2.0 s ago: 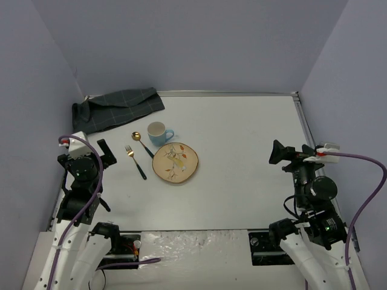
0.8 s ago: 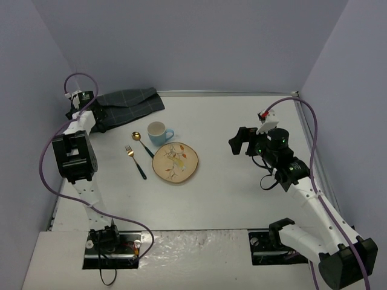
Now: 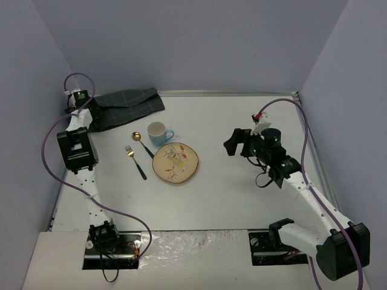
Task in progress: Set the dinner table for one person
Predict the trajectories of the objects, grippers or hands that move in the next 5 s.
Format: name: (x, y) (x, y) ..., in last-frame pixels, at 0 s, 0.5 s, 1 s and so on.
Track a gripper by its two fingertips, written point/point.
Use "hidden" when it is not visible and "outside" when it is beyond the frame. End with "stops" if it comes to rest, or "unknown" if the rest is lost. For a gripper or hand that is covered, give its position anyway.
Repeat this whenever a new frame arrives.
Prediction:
dark checked placemat: (116, 110) (120, 108) (99, 88) (126, 75) (212, 111) (238, 140) stops
robot's left gripper: (83, 125)/(97, 117) (94, 120)/(95, 120) (82, 80)/(82, 80) (136, 35)/(136, 35) (212, 64)/(212, 64) (213, 133)/(214, 133) (194, 111)/(208, 116) (188, 111)/(204, 116) (193, 111)/(208, 118) (196, 114)/(208, 121) (198, 113)/(209, 120)
robot's right gripper: (226, 143)/(244, 142) (226, 142)/(245, 141) (229, 141)/(248, 139) (239, 134)/(260, 133) (271, 134)/(294, 138) (263, 134)/(286, 142) (266, 141)/(285, 150) (274, 146)/(289, 158) (273, 146)/(284, 159) (272, 145)/(281, 158) (272, 148)/(280, 158)

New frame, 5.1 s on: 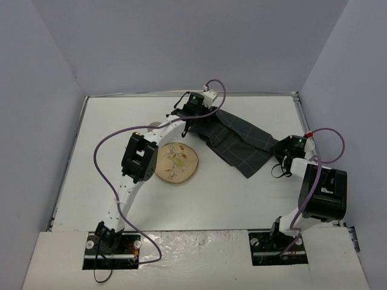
dark checked placemat: (238, 140) (238, 140) (238, 140) (238, 140) (238, 140) (237, 140) (237, 138) (237, 131) (234, 126) (233, 136) (236, 147)
robot's left gripper: (199, 113)/(210, 120) (202, 116)/(209, 121) (203, 115)/(210, 121) (202, 114)/(210, 120) (206, 115)/(212, 120) (206, 115)/(210, 118) (205, 115)/(205, 115) (196, 79)/(196, 79) (181, 79)/(181, 79) (195, 76)/(195, 76) (206, 105)/(206, 105)
robot's right gripper: (274, 149)/(279, 157) (277, 151)/(278, 152) (277, 151)/(277, 151) (276, 151)/(276, 151) (276, 151)/(276, 151) (276, 149)/(276, 149) (281, 139)/(281, 139) (296, 117)/(296, 117) (296, 117)/(296, 117) (291, 125)/(291, 125) (291, 139)/(291, 139)

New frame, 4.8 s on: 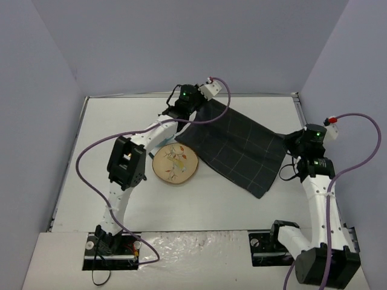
dark checked placemat: (235, 146) (238, 149) (240, 150) stops
robot's left gripper: (202, 93)/(202, 93) (203, 96)/(206, 98) (191, 102)/(208, 109) (196, 125)/(213, 130) (193, 138)/(205, 141) stops
robot's right gripper: (288, 136)/(288, 136) (294, 143)/(294, 143) (300, 145)/(302, 149) (269, 115)/(286, 125) (228, 124)/(244, 125) (216, 130)/(229, 132) (215, 131)/(227, 134) (237, 117)/(252, 121) (233, 114)/(246, 113) (224, 128)/(233, 123) (226, 132)/(230, 129)

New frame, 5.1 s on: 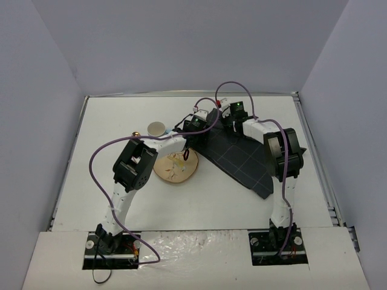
robot's left gripper: (192, 139)/(203, 142) (192, 140)/(202, 142) (192, 140)/(202, 143) (191, 140)/(202, 143) (191, 140)/(202, 143) (185, 140)/(201, 146) (191, 135)/(203, 140) (226, 161)/(235, 173) (246, 178)/(251, 191) (253, 185)/(256, 197) (254, 182)/(255, 189)
robot's right gripper: (228, 130)/(230, 129) (240, 115)/(240, 115) (250, 103)/(259, 100) (257, 109)/(270, 111) (236, 119)/(249, 120) (247, 126)/(261, 131) (249, 156)/(260, 165) (274, 135)/(287, 151) (292, 116)/(307, 133) (291, 119)/(306, 136) (290, 119)/(305, 136)

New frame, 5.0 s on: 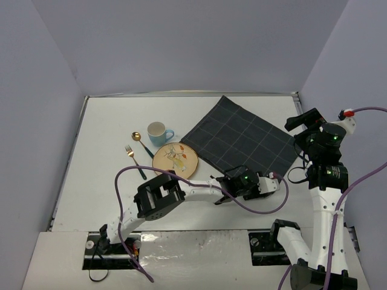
robot's left gripper: (254, 182)/(256, 190) (257, 179)/(257, 179) (252, 170)/(256, 182) (236, 160)/(246, 175) (193, 131)/(207, 136) (191, 137)/(203, 141) (190, 137)/(202, 140) (191, 137)/(202, 141) (190, 137)/(202, 141) (189, 137)/(200, 141) (185, 136)/(201, 141)
robot's right gripper: (290, 119)/(305, 136) (290, 120)/(305, 137) (289, 121)/(305, 137) (280, 135)/(295, 150) (278, 132)/(287, 142) (281, 135)/(285, 141) (292, 143)/(295, 149) (264, 113)/(271, 118) (230, 118)/(237, 121) (236, 112)/(244, 115) (249, 110)/(257, 115)

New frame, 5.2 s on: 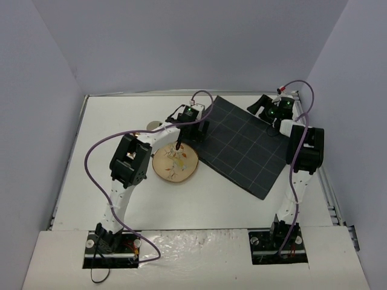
beige bird-pattern plate: (175, 163) (175, 163) (175, 163) (175, 163) (175, 163) (175, 162) (187, 157) (216, 146) (239, 139) (238, 141) (238, 142)
robot's left gripper: (186, 135)/(202, 140) (186, 112)/(204, 117) (136, 115)/(160, 117) (111, 144)/(134, 143) (107, 144)/(130, 142) stops
robot's right gripper: (249, 110)/(259, 115) (245, 97)/(262, 101) (210, 148)/(226, 151) (191, 166)/(204, 171) (186, 165)/(194, 169) (191, 169)/(193, 170) (196, 169)/(197, 169) (235, 150)/(235, 150) (254, 150)/(254, 151) (252, 151)/(252, 152) (250, 153)/(251, 154)

